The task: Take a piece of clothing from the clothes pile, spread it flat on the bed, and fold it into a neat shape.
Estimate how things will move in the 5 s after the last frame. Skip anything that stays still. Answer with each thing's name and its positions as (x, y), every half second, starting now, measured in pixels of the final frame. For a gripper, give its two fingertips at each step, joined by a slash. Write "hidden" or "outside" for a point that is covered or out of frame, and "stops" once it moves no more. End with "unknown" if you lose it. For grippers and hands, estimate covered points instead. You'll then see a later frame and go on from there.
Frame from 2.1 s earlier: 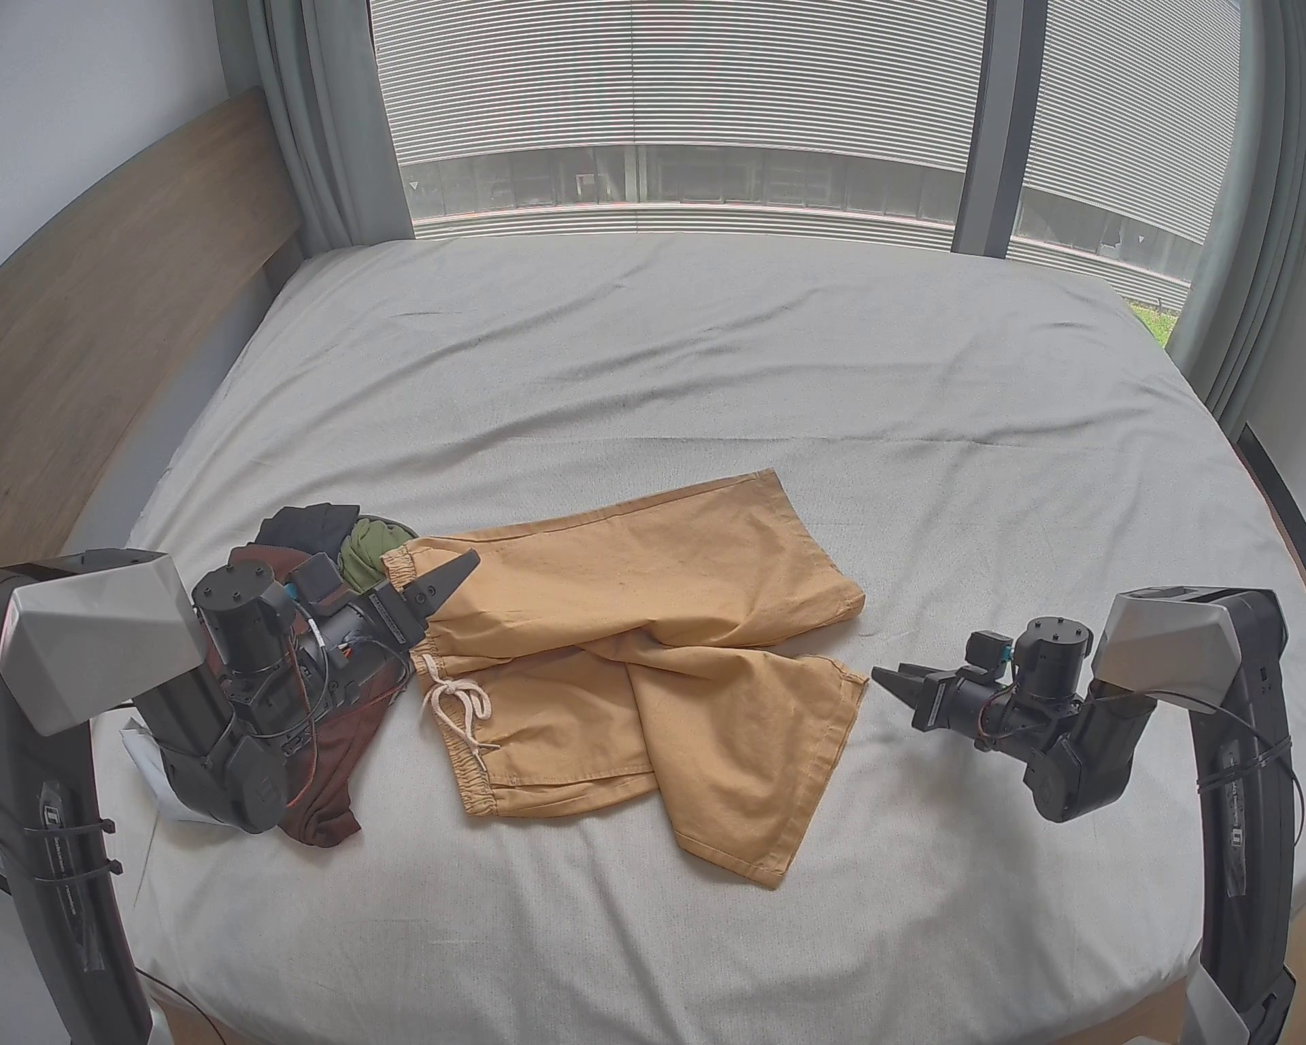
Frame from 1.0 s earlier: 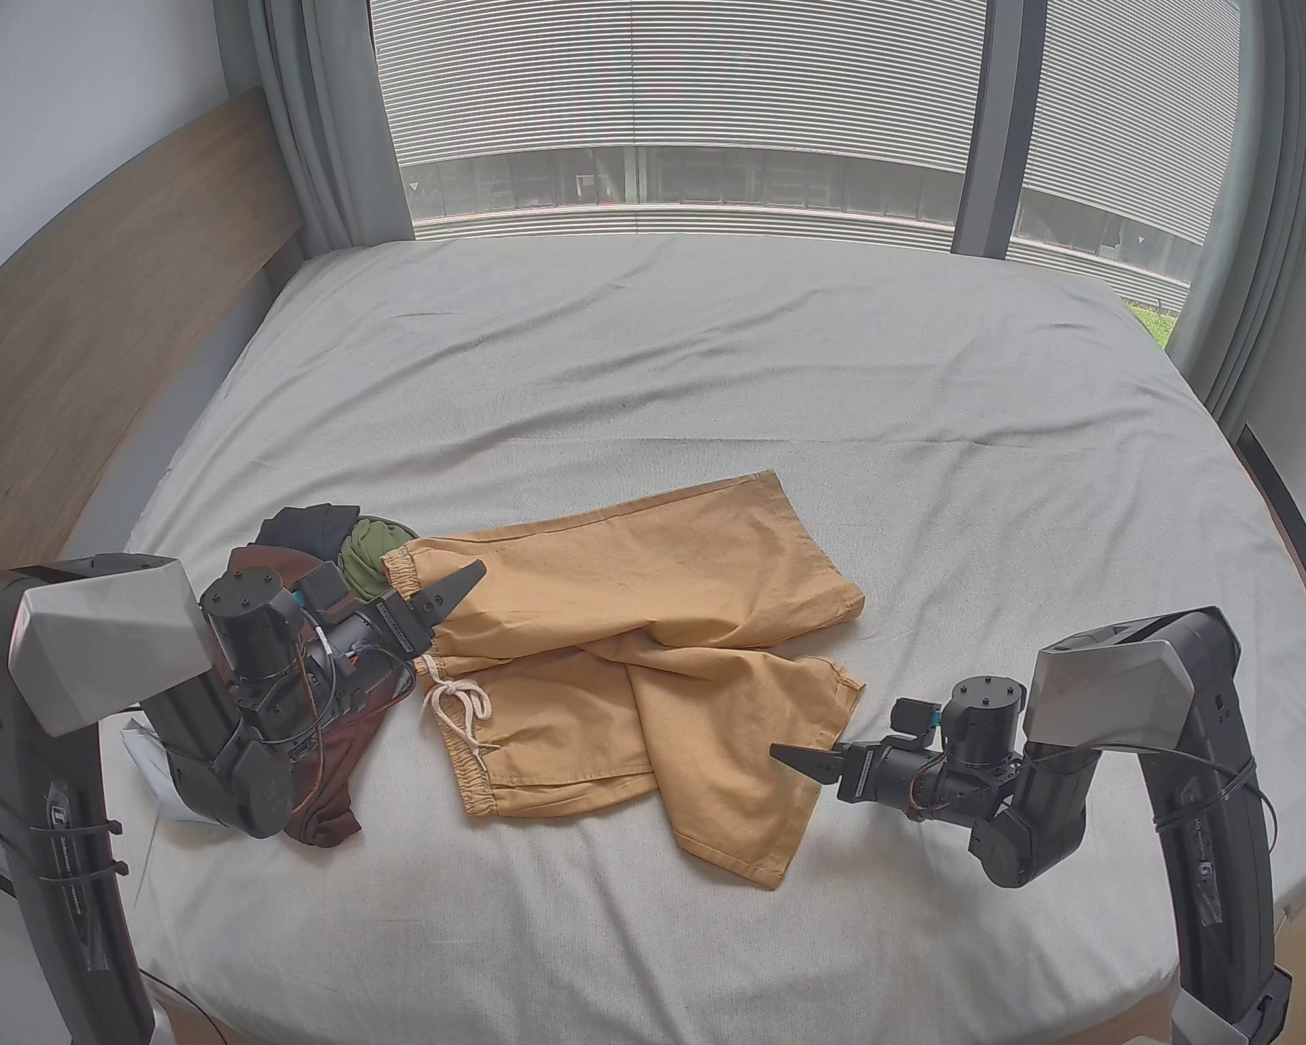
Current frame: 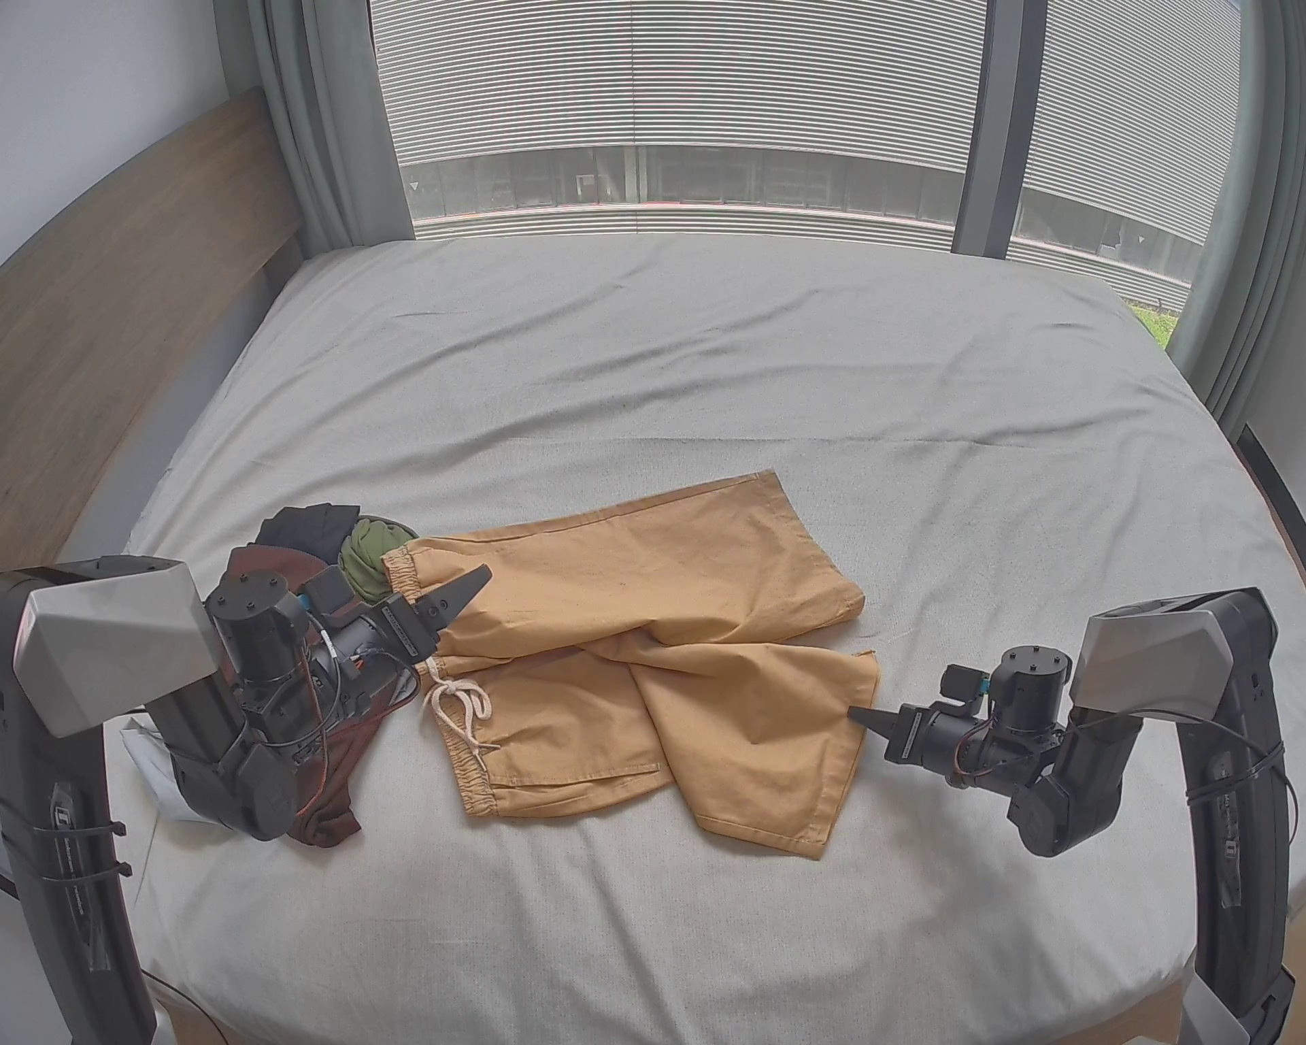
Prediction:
robot's left gripper: (431, 598)/(483, 571) (432, 605)/(485, 580) (432, 628)/(486, 605) (437, 703)/(493, 680) (449, 780)/(509, 754) (461, 785)/(521, 761) (468, 790)/(529, 766) (493, 783)/(508, 778) stops
robot's right gripper: (853, 706)/(855, 707) (876, 669)/(878, 670) (859, 658)/(891, 665) (876, 658)/(925, 664) (881, 656)/(930, 662) (880, 654)/(929, 660) (880, 653)/(929, 660) (881, 655)/(930, 661) (859, 719)/(911, 723) (835, 780)/(889, 782) (814, 791)/(868, 798)

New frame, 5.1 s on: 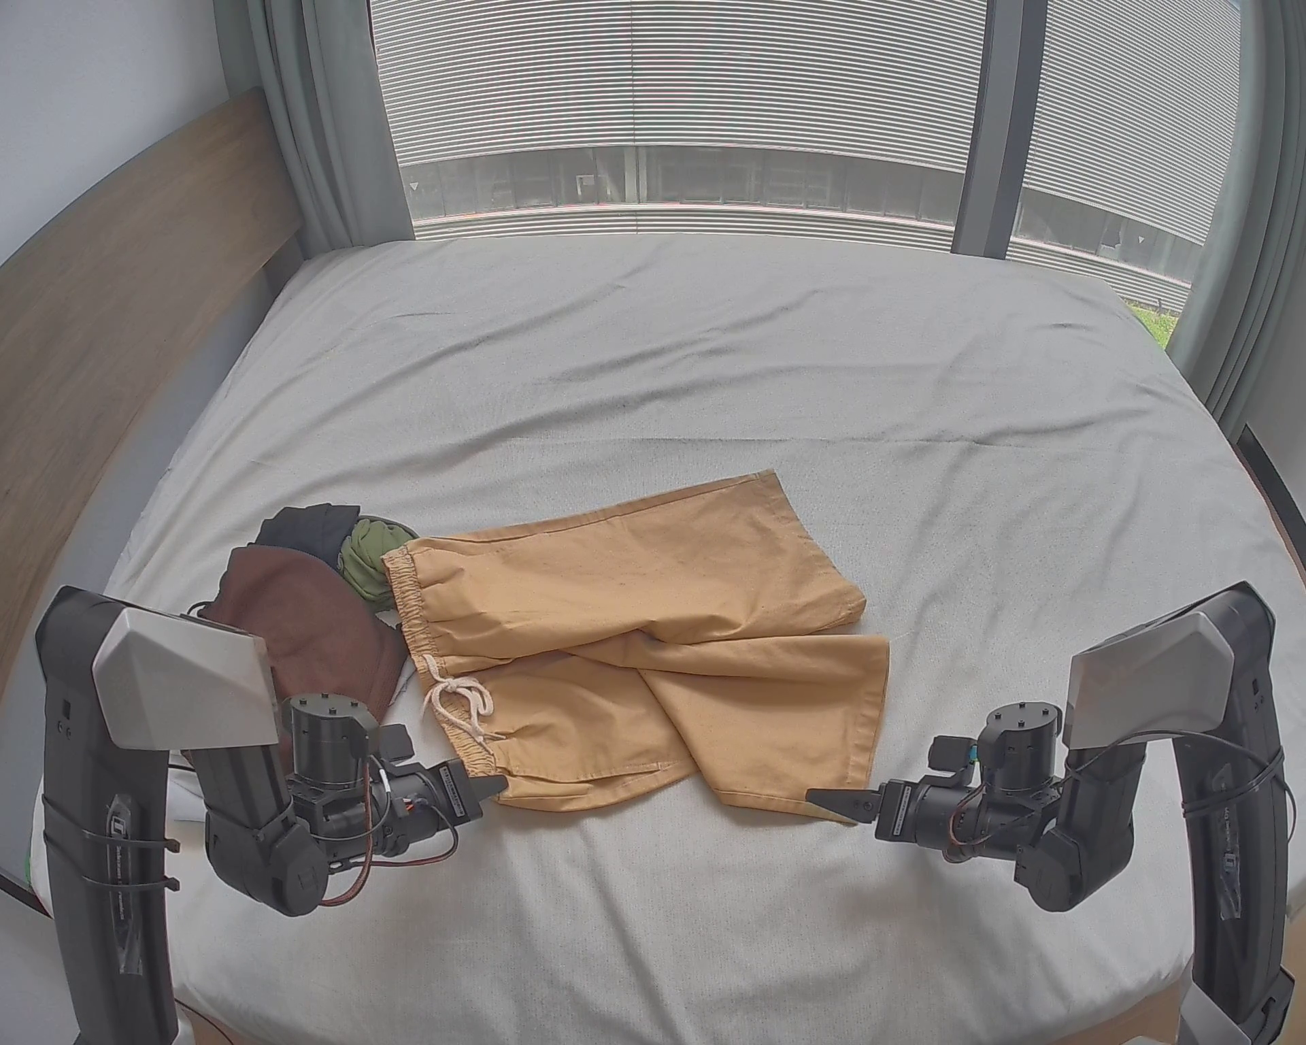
tan drawstring shorts: (647, 655) (647, 655) (647, 655) (647, 655) (647, 655) (649, 672) (652, 698) (655, 717) stops
robot's left gripper: (499, 780)/(503, 779) (500, 781)/(504, 779) (500, 782)/(504, 780) (500, 782)/(504, 780) (497, 774)/(502, 773) (473, 813)/(478, 811) (450, 852)/(455, 850) (434, 884)/(439, 883) (438, 898)/(444, 897) (442, 910)/(447, 909) (453, 883)/(458, 882)
robot's right gripper: (811, 793)/(864, 800) (803, 777)/(852, 793) (805, 781)/(854, 798) (832, 790)/(835, 791) (849, 793)/(852, 794) (887, 813)/(889, 813) (906, 841)/(909, 841) (912, 857)/(915, 857) (918, 856)/(921, 856) (919, 860)/(922, 860) (921, 830)/(924, 830)

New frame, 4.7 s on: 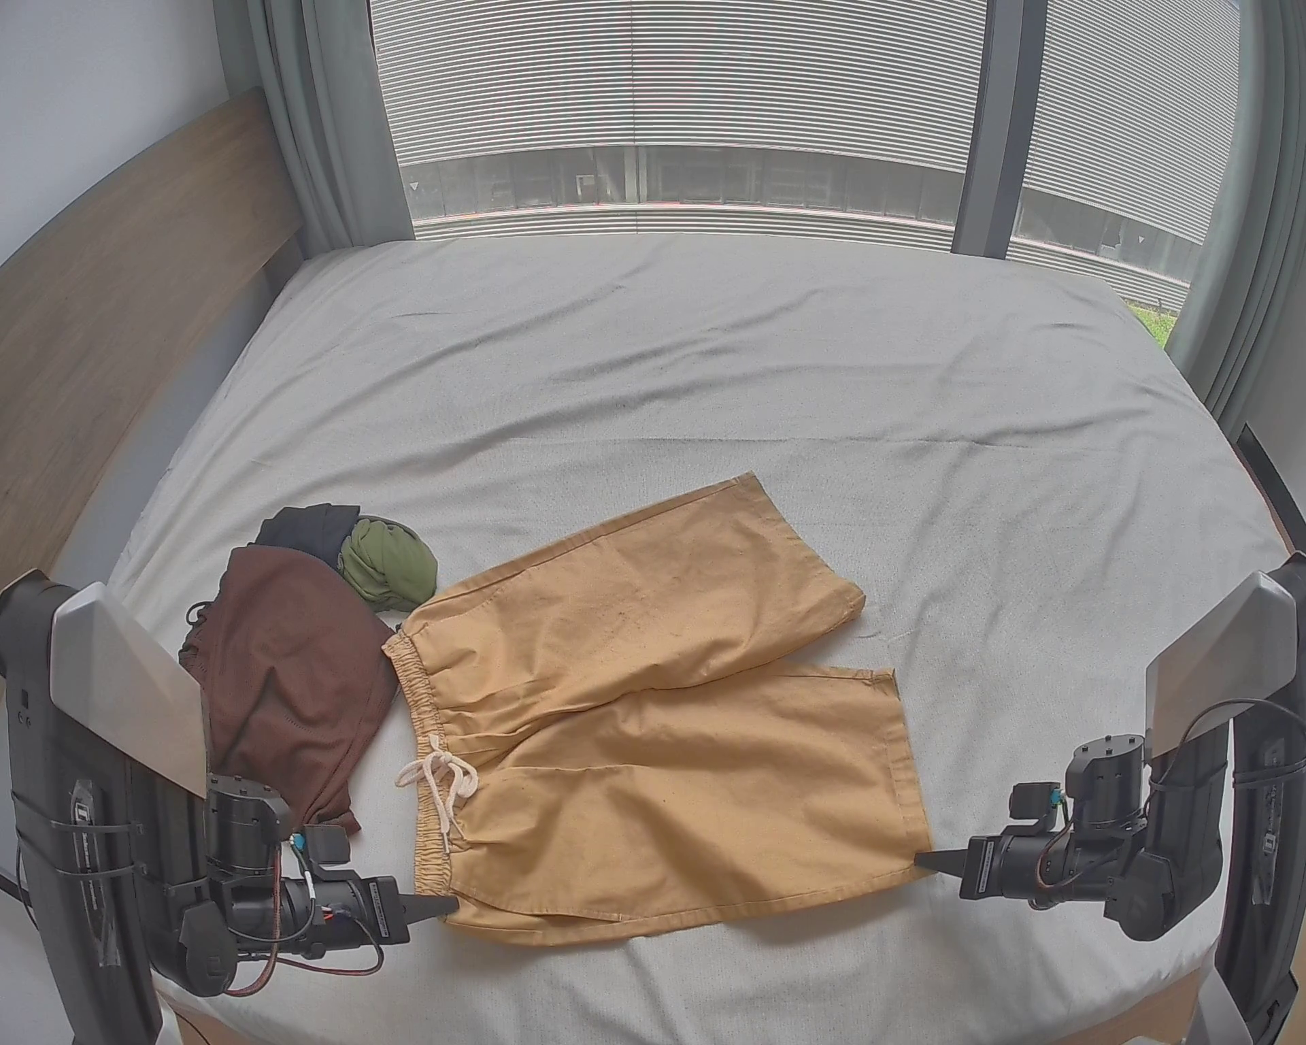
tan drawstring shorts: (659, 727) (657, 712) (656, 683) (656, 654) (655, 634) (655, 626) (651, 615) (646, 607) (642, 602) stops
robot's left gripper: (449, 904)/(453, 904) (454, 849)/(458, 848) (449, 781)/(454, 779) (444, 745)/(448, 742) (435, 711)/(439, 707) (431, 690)/(435, 686) (419, 659)/(422, 655) (405, 631)/(407, 626) (393, 618)/(396, 613) (389, 615)/(392, 610) (380, 621)/(397, 596)
robot's right gripper: (919, 855)/(922, 855) (926, 773)/(929, 773) (930, 672)/(932, 672) (921, 588)/(923, 589) (916, 521)/(918, 523) (912, 490)/(914, 492) (879, 447)/(882, 448) (852, 420)/(854, 422) (832, 430)/(834, 432) (823, 429)/(826, 430) (806, 428)/(818, 434)

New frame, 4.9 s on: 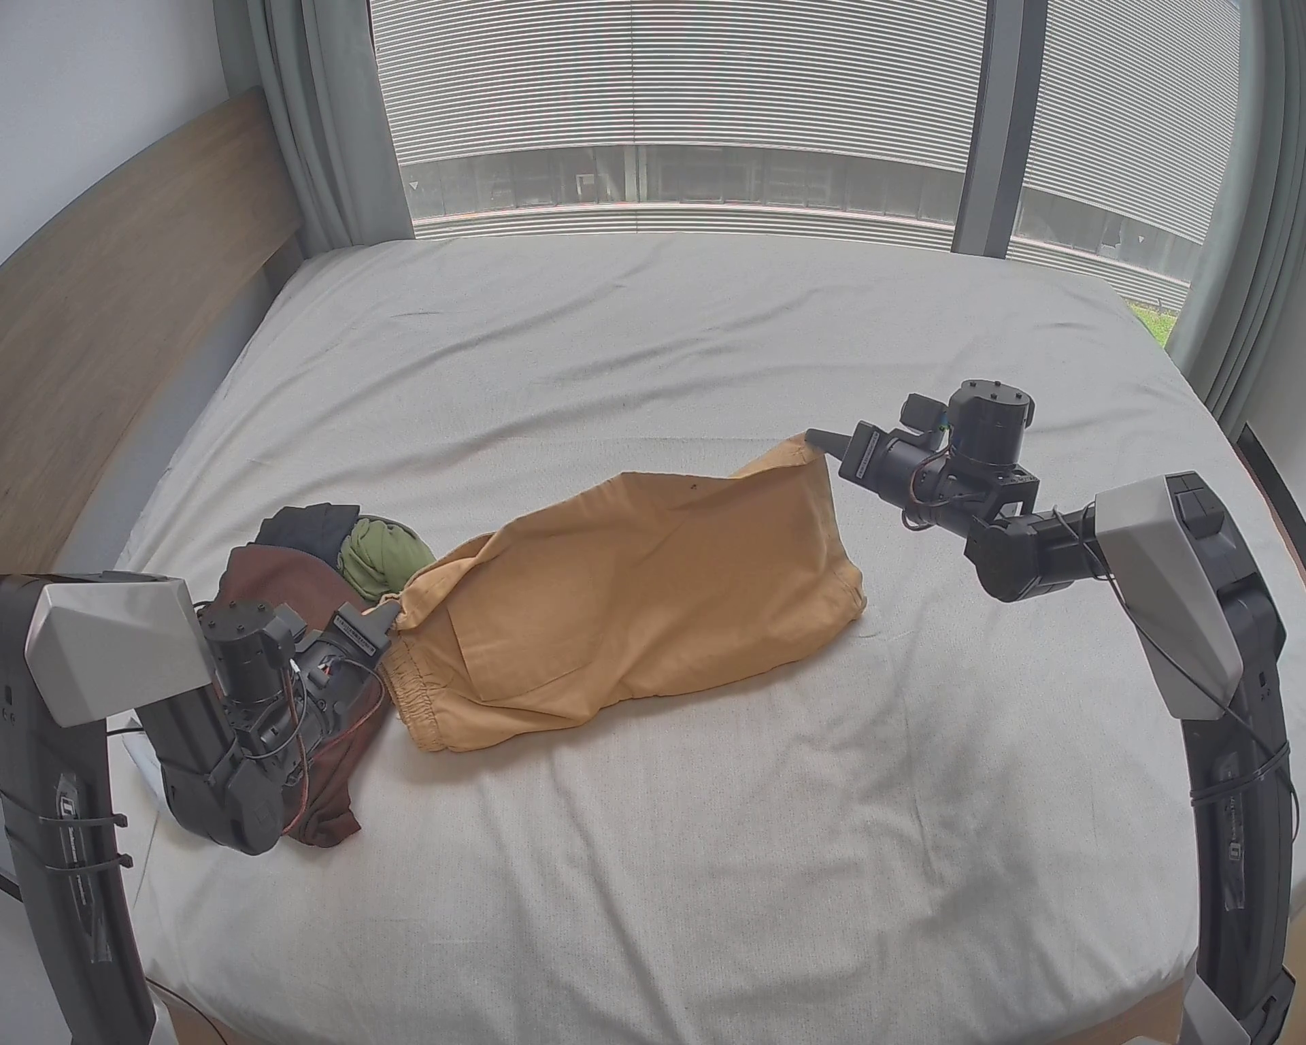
tan drawstring shorts: (635, 598) (622, 616) (622, 616) (621, 616) (620, 616) (620, 616) (620, 616) (620, 616) (622, 618) (640, 643) (678, 687)
robot's left gripper: (387, 615)/(394, 605) (360, 627)/(397, 568) (383, 640)/(424, 582) (412, 670)/(474, 630) (392, 687)/(475, 690) (387, 692)/(470, 696) (387, 693)/(470, 696) (387, 693)/(470, 696) stops
robot's right gripper: (811, 433)/(815, 434) (795, 387)/(848, 413) (813, 500)/(868, 525) (813, 585)/(868, 606) (791, 620)/(847, 642) (770, 627)/(826, 649) (726, 605)/(780, 634) (709, 612)/(760, 642) (740, 635)/(743, 637) (766, 674)/(769, 676) (805, 728)/(808, 729)

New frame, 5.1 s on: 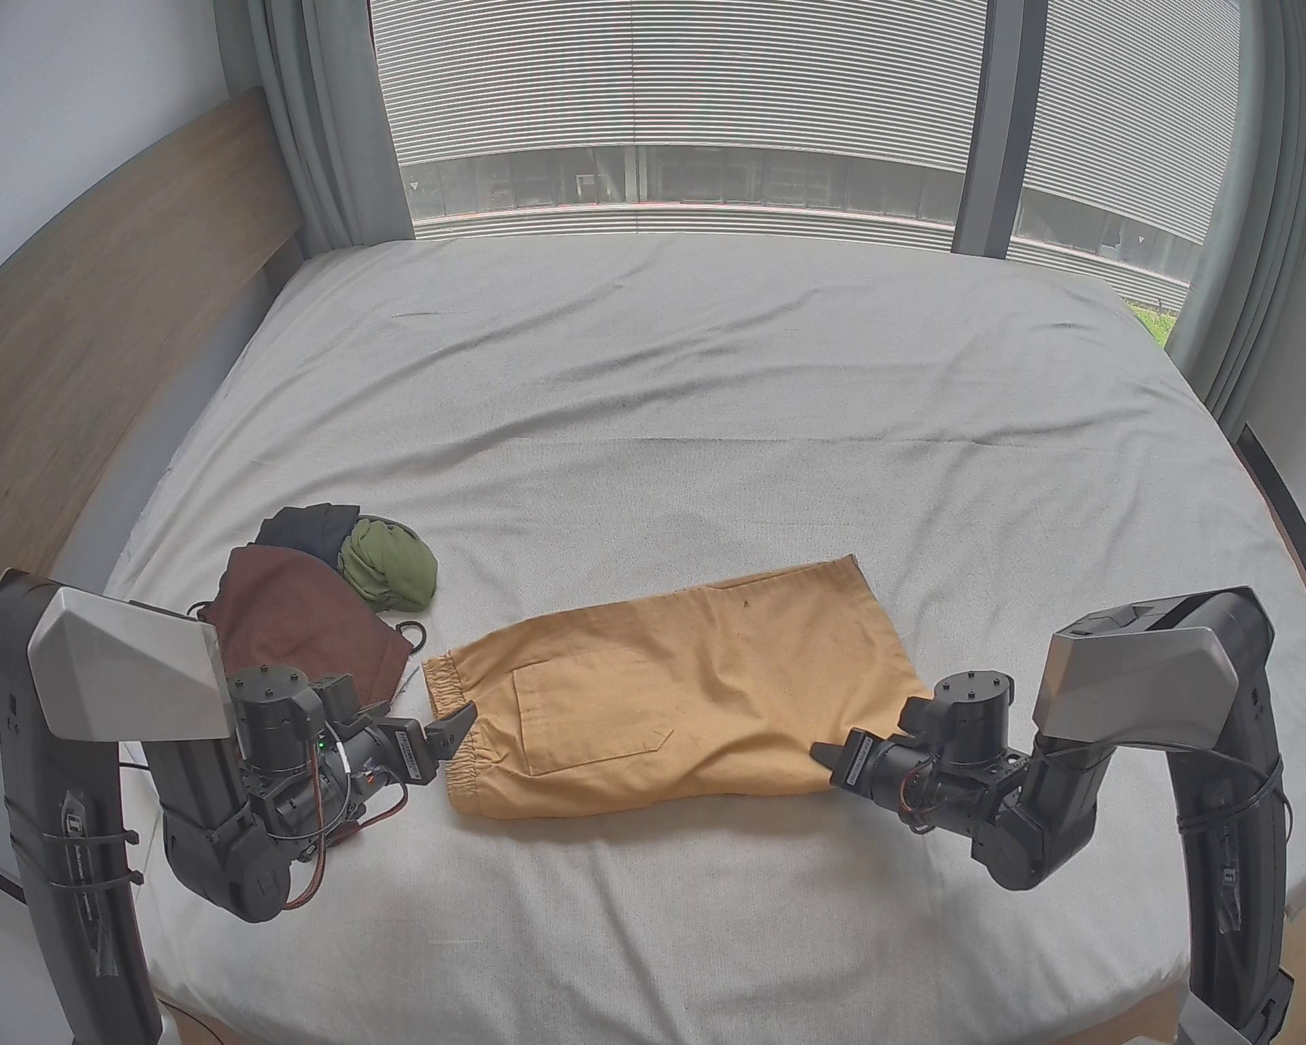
tan drawstring shorts: (686, 696) (711, 729) stops
robot's left gripper: (389, 703)/(471, 706) (390, 705)/(471, 706) (390, 706)/(471, 706) (395, 708)/(475, 705) (424, 734)/(499, 734) (426, 755)/(497, 749) (449, 778)/(516, 764) (469, 784)/(534, 766) (500, 760)/(552, 725) (510, 747)/(558, 703) (520, 730)/(526, 724)
robot's right gripper: (815, 743)/(818, 745) (841, 783)/(845, 784) (816, 821)/(870, 833) (782, 860)/(849, 861) (765, 728)/(823, 735) (769, 717)/(826, 726) (767, 724)/(825, 733) stops

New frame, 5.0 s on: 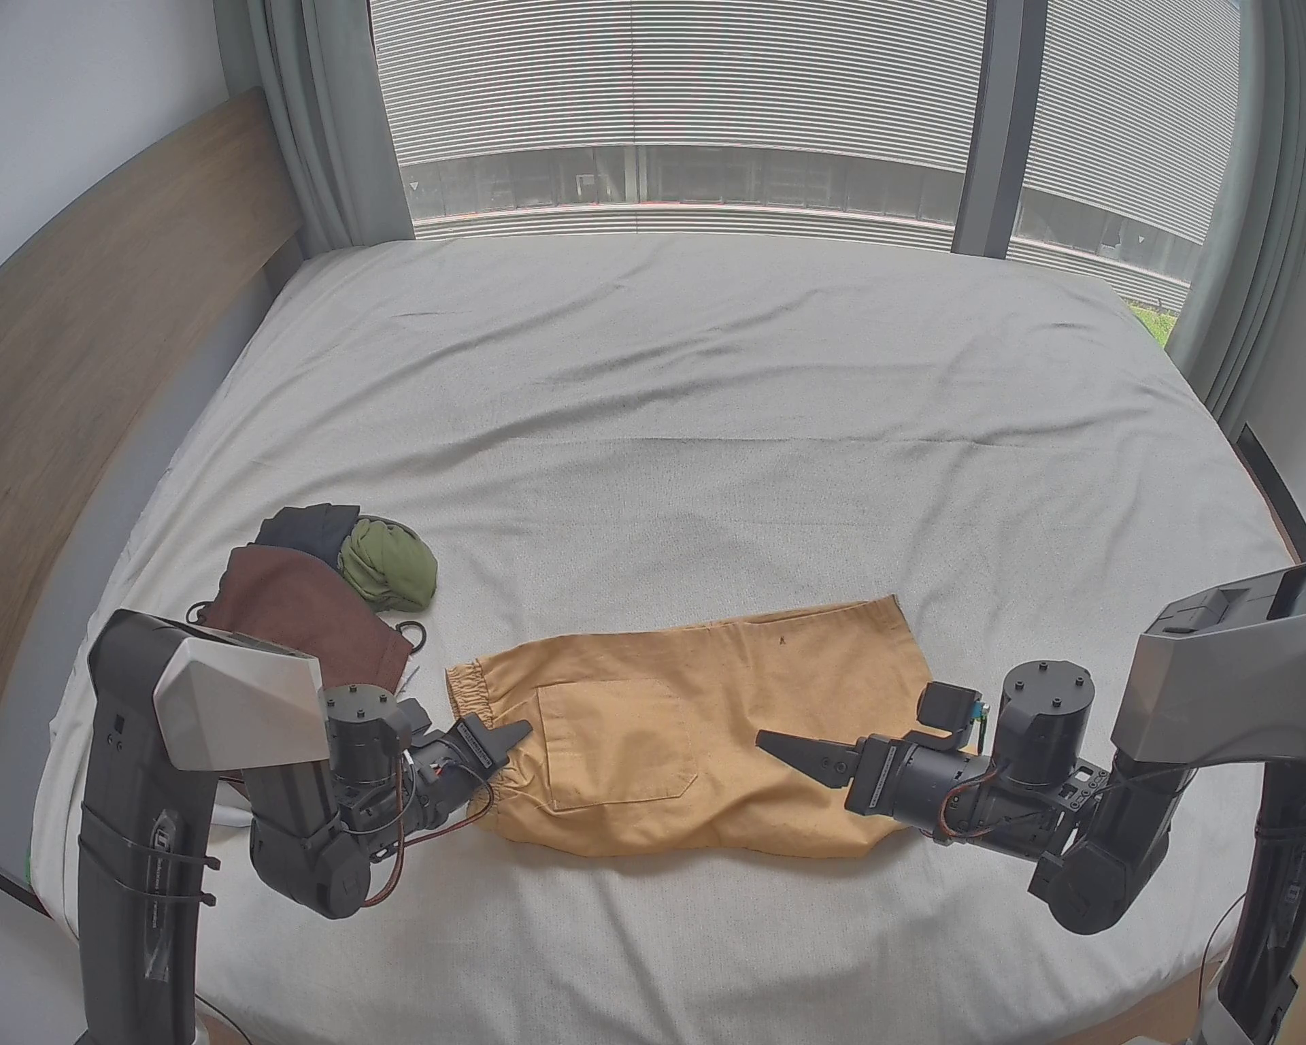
tan drawstring shorts: (714, 735) (682, 746) (676, 749) (686, 745) (712, 741) (739, 739) (761, 739) (776, 742) (782, 748) stops
robot's left gripper: (520, 730)/(526, 724) (486, 744)/(493, 739) (446, 741)/(453, 736) (512, 694)/(519, 688) (578, 676)/(585, 671) (647, 663)/(654, 658) (715, 673)/(723, 668) (761, 686)/(769, 681) (775, 693)/(784, 688) (764, 709)/(828, 674) (724, 711)/(786, 676)
robot's right gripper: (763, 732)/(822, 740) (764, 731)/(823, 739) (765, 729)/(823, 738) (778, 719)/(836, 729) (809, 695)/(865, 707) (846, 662)/(897, 679) (876, 631)/(925, 653) (881, 624)/(929, 646) (896, 605)/(943, 630) (895, 608)/(942, 632) (890, 623)/(938, 647)

